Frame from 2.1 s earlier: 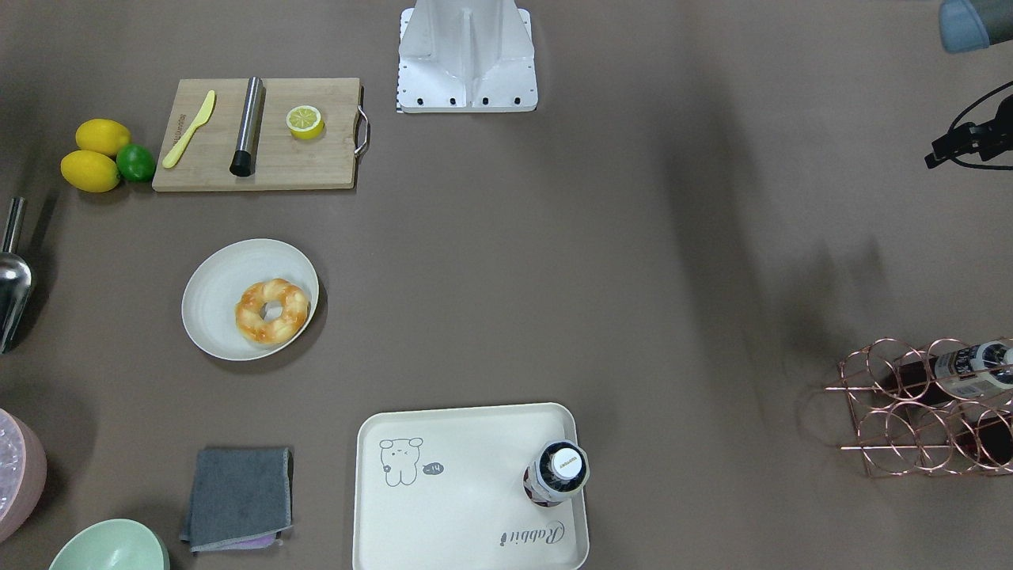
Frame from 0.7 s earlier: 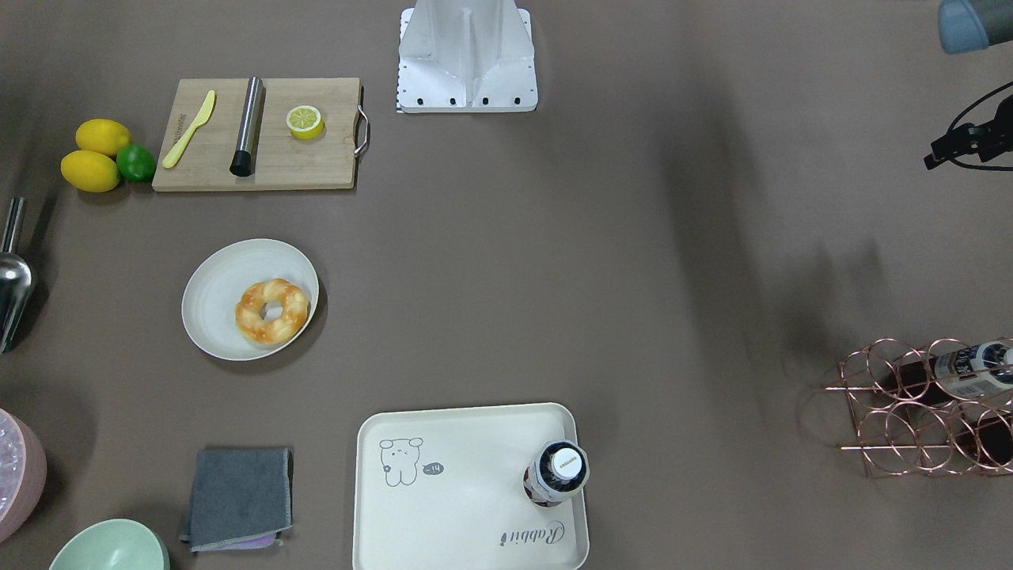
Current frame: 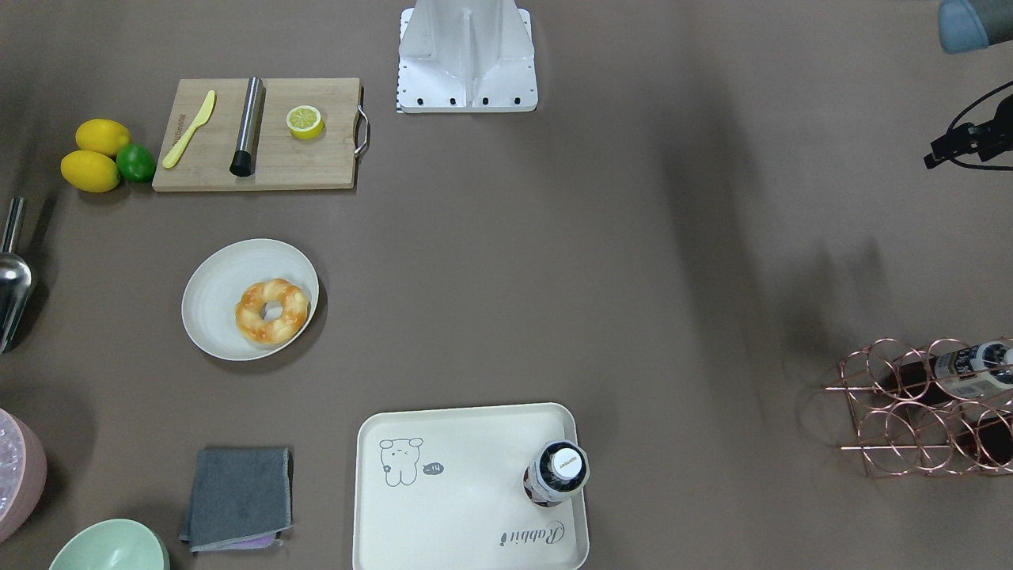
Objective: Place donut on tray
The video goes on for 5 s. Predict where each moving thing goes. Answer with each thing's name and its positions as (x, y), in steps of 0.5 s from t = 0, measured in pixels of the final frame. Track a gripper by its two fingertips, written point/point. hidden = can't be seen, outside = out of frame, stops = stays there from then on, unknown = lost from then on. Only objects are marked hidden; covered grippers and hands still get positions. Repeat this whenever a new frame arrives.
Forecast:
white round plate: (250, 299) (250, 299) (250, 299) (250, 299) (250, 299) (250, 299) (258, 301) (267, 303) (297, 338) (343, 397) (389, 456)
golden glazed donut: (272, 312) (272, 312) (272, 312) (272, 312) (272, 312) (272, 312) (280, 315) (289, 318) (317, 356) (359, 418) (402, 481)
robot's right gripper: outside outside outside (132, 293)/(73, 293) (185, 306)/(136, 303) (203, 304)/(162, 301) (213, 302)/(190, 299) (212, 295)/(209, 295) (217, 302)/(215, 302) (276, 346)/(274, 346) (335, 411)/(334, 409)

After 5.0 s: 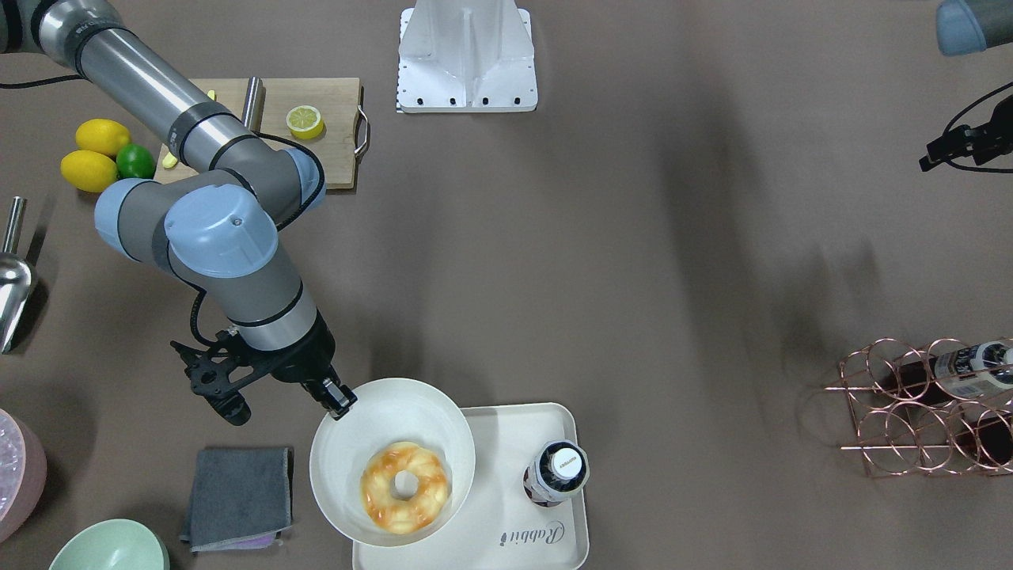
white round plate: (393, 461) (409, 471) (425, 481) (440, 491) stops
golden glazed donut: (405, 486) (420, 497) (434, 508) (448, 518) stops
robot's right gripper: (339, 413)/(338, 411) (377, 418)/(376, 416) (394, 436)/(392, 434) (405, 446)/(382, 424) (382, 423)/(338, 390) (247, 369)/(200, 345) (50, 306)/outside outside outside outside outside

